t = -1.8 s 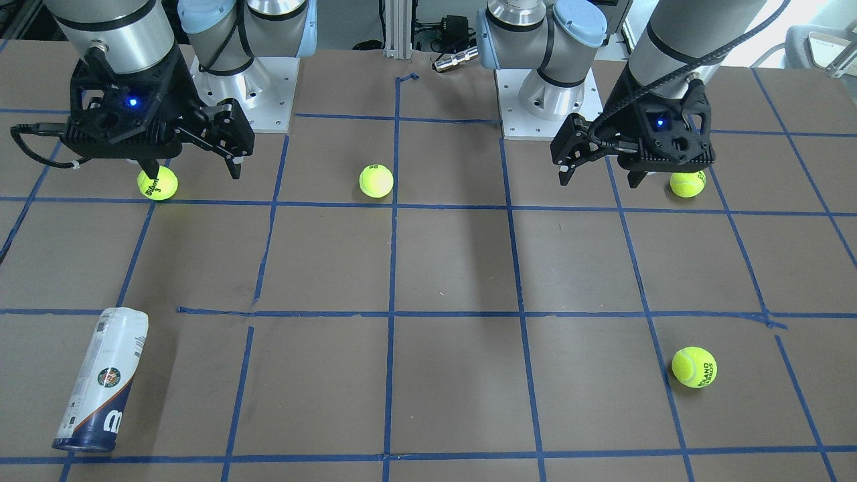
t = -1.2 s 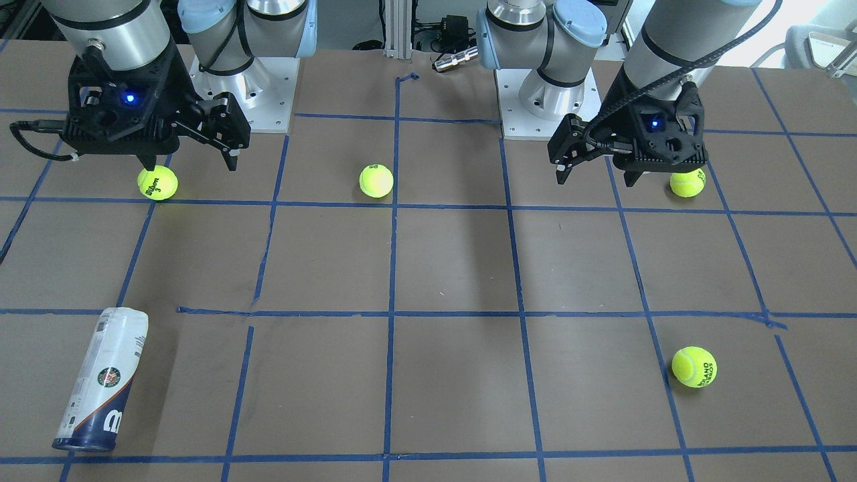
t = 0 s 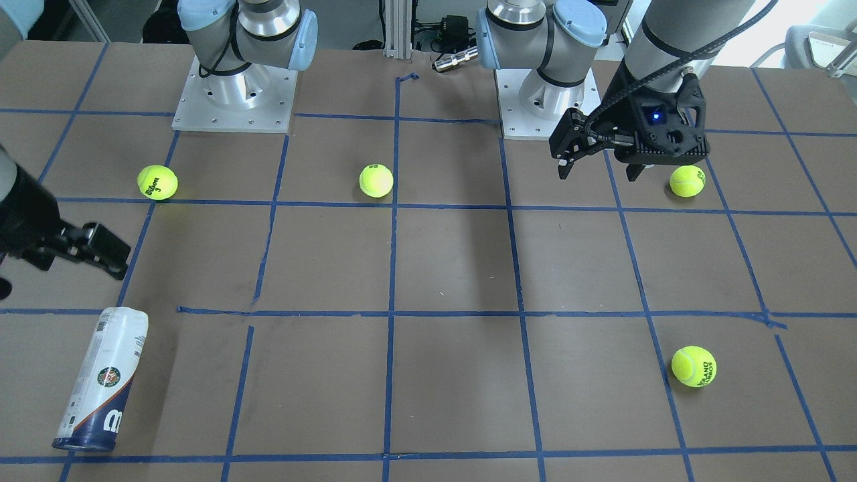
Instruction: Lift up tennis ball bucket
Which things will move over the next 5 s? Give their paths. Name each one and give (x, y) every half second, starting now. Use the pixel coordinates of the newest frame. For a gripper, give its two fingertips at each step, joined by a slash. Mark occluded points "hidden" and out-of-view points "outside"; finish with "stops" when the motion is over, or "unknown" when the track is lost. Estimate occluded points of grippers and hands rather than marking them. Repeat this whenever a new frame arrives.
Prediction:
white and blue tennis ball can: (103, 379) (103, 379) (103, 379) (103, 379) (103, 379) (107, 378) (188, 365) (270, 352) (328, 344) (367, 340) (406, 335)
robot's left gripper: (626, 177)/(564, 176) (625, 172)/(562, 171) (623, 170)/(561, 169) (623, 170)/(561, 168) (631, 165)/(569, 165) (635, 164)/(572, 164) (635, 166)/(572, 165) (682, 177)/(619, 179) (732, 178)/(669, 179) (747, 177)/(684, 178) (746, 177)/(683, 178)
robot's right gripper: (122, 271)/(53, 263) (116, 380)/(54, 374) (128, 396)/(70, 393) (136, 389)/(81, 388) (136, 386)/(84, 385) (137, 386)/(94, 386) (206, 368)/(162, 378) (294, 337)/(255, 360) (358, 326)/(334, 361) (398, 322)/(391, 360) (423, 319)/(428, 355)

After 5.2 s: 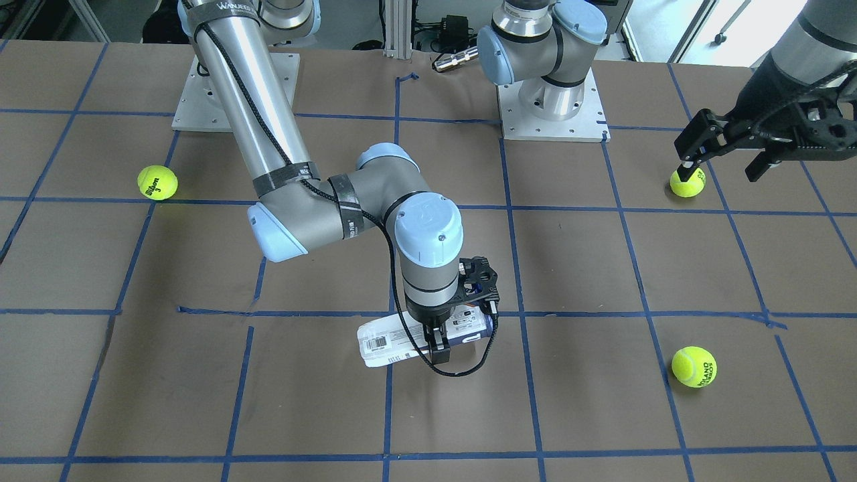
white and blue tennis ball can: (424, 333) (443, 329) stops
robot's left gripper: (746, 177)/(683, 178) (747, 177)/(684, 177) (744, 178)/(681, 178) (741, 179)/(679, 179) (727, 186)/(667, 184) (659, 229)/(612, 219) (588, 276)/(555, 261) (556, 298)/(532, 284) (533, 309)/(513, 299) (512, 312)/(493, 303) (501, 307)/(483, 299)
robot's right gripper: (429, 317)/(437, 353) (447, 312)/(454, 346) (445, 301)/(453, 345) (441, 293)/(448, 339) (390, 281)/(381, 337) (301, 224)/(268, 281) (241, 207)/(189, 260) (237, 195)/(172, 240) (231, 166)/(155, 187) (229, 158)/(153, 154) (233, 163)/(161, 150)

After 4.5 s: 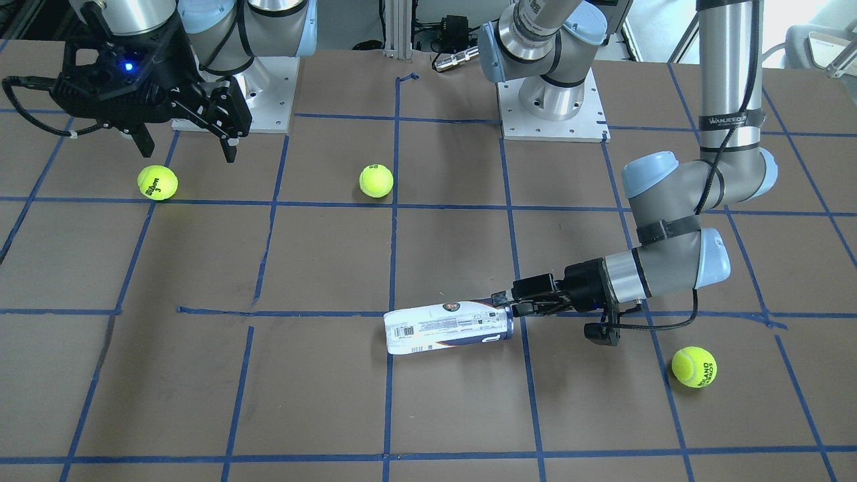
white and blue tennis ball can: (449, 325) (447, 326) (445, 327) (456, 332) (476, 344) (496, 355) (503, 358) (496, 354) stops
robot's left gripper: (511, 311)/(492, 302) (499, 307)/(481, 299) (489, 306)/(475, 301) (494, 320)/(494, 320) (507, 336)/(507, 336) (510, 341)/(510, 341) (498, 338)/(498, 338) (488, 334)/(486, 334) (507, 321)/(460, 330) (513, 323)/(455, 332) (513, 328)/(455, 336)
robot's right gripper: (230, 158)/(154, 153) (233, 164)/(162, 151) (246, 166)/(176, 156) stops

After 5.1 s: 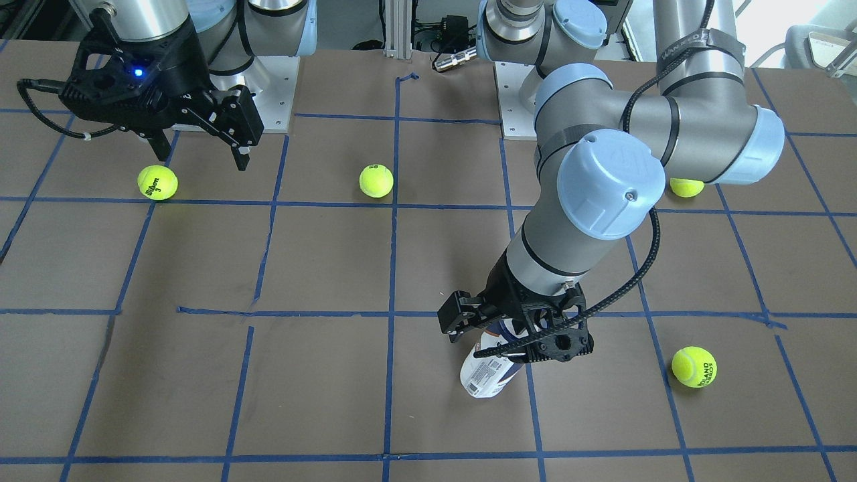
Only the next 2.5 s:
robot's left gripper: (513, 328)/(455, 337) (513, 331)/(454, 340) (518, 322)/(457, 330) (568, 280)/(501, 282) (631, 228)/(564, 227) (648, 201)/(581, 200)

